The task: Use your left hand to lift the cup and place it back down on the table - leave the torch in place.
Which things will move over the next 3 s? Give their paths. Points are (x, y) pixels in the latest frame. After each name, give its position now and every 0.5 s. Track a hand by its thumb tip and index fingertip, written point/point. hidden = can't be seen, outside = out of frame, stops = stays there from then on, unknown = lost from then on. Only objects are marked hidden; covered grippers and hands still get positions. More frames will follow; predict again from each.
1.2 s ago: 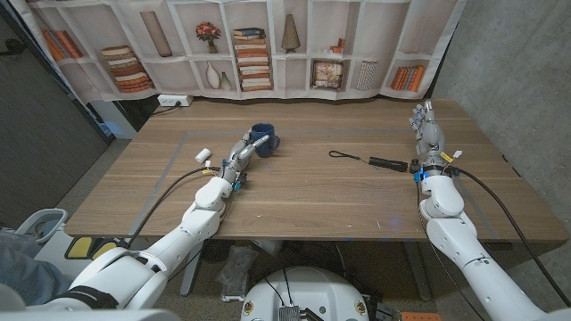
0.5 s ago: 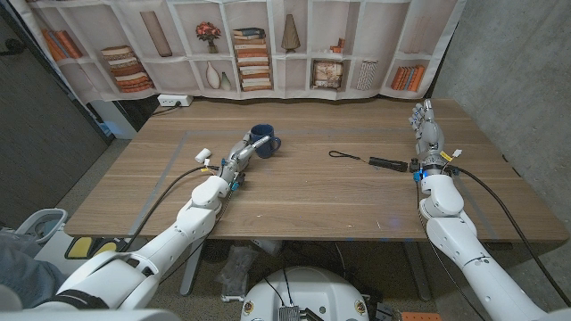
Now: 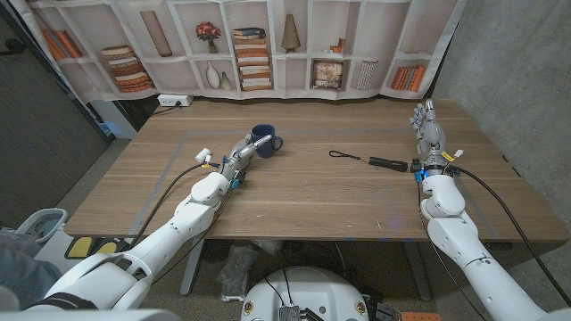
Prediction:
left robot hand: (271, 136)/(254, 131) (273, 134)/(260, 125) (274, 130)/(260, 121) (271, 127)/(258, 117) (270, 119)/(257, 108) (269, 112)/(257, 101) (269, 108)/(257, 96)

